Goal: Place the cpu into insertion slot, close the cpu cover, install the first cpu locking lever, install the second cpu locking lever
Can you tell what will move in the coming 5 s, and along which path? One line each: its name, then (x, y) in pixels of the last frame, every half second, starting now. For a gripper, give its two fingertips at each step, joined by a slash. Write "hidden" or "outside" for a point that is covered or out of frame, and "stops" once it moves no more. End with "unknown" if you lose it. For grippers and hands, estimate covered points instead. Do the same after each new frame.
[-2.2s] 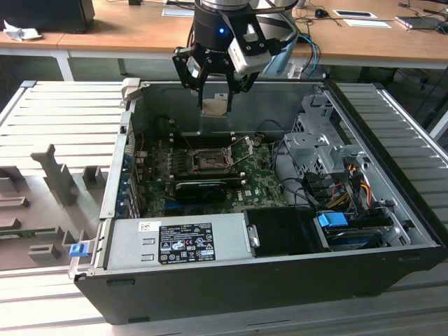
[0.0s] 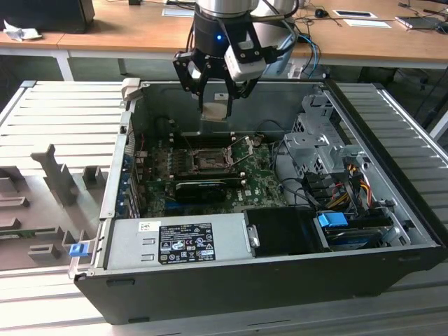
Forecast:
square silver CPU chip: (214, 112) (215, 112) (215, 113) (215, 113) (215, 114) (216, 114) (216, 115) (216, 116) (216, 118) stops
gripper: (228, 120)/(204, 118) (228, 121)/(205, 118) (229, 122)/(205, 118) (229, 123)/(206, 118) (229, 123)/(207, 118) (230, 124)/(207, 117) (230, 124)/(208, 118) (230, 126)/(208, 119) (230, 129)/(208, 121) (230, 131)/(209, 122) (230, 133)/(211, 123)

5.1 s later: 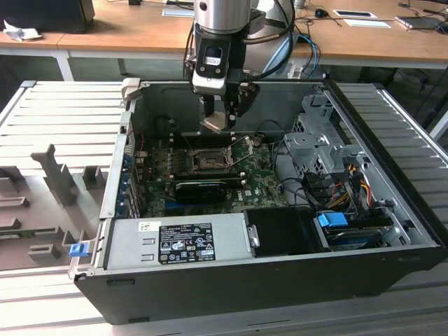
square silver CPU chip: (216, 122) (217, 122) (217, 123) (217, 124) (217, 125) (218, 127) (218, 129) (218, 131) (218, 133) (218, 136) (218, 140)
gripper: (230, 134)/(211, 123) (230, 135)/(213, 124) (230, 137)/(214, 124) (229, 138)/(216, 125) (229, 139)/(217, 126) (229, 141)/(218, 127) (228, 145)/(219, 130) (227, 147)/(219, 132) (227, 150)/(220, 134) (226, 152)/(221, 136) (225, 155)/(221, 139)

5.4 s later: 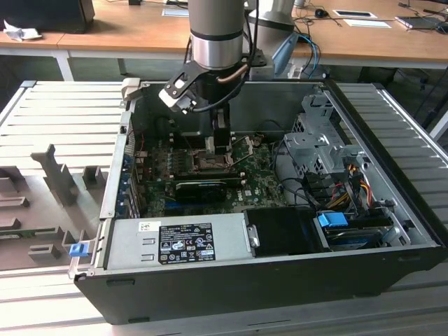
square silver CPU chip: (218, 144) (215, 146) (213, 148) (213, 150) (213, 151) (214, 149) (212, 154) (210, 157) stops
gripper: (224, 159)/(221, 144) (218, 162)/(216, 146) (217, 163)/(215, 148) (217, 166)/(214, 151) (218, 165)/(216, 150) (217, 165)/(214, 150) (214, 169)/(212, 154) (214, 172)/(212, 157) stops

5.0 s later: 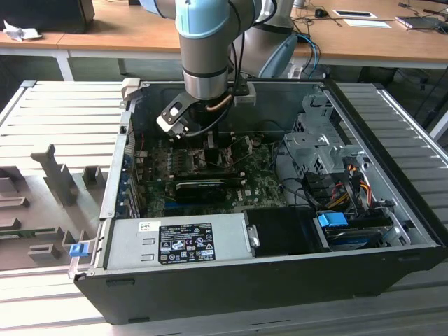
gripper: (214, 174)/(212, 159) (214, 175)/(212, 158) (214, 175)/(212, 158) (215, 176)/(212, 159) (215, 175)/(212, 159) (215, 172)/(213, 157) (214, 168)/(213, 160) (213, 163)/(213, 163) (213, 163)/(213, 163) (214, 163)/(214, 162) (218, 162)/(218, 162)

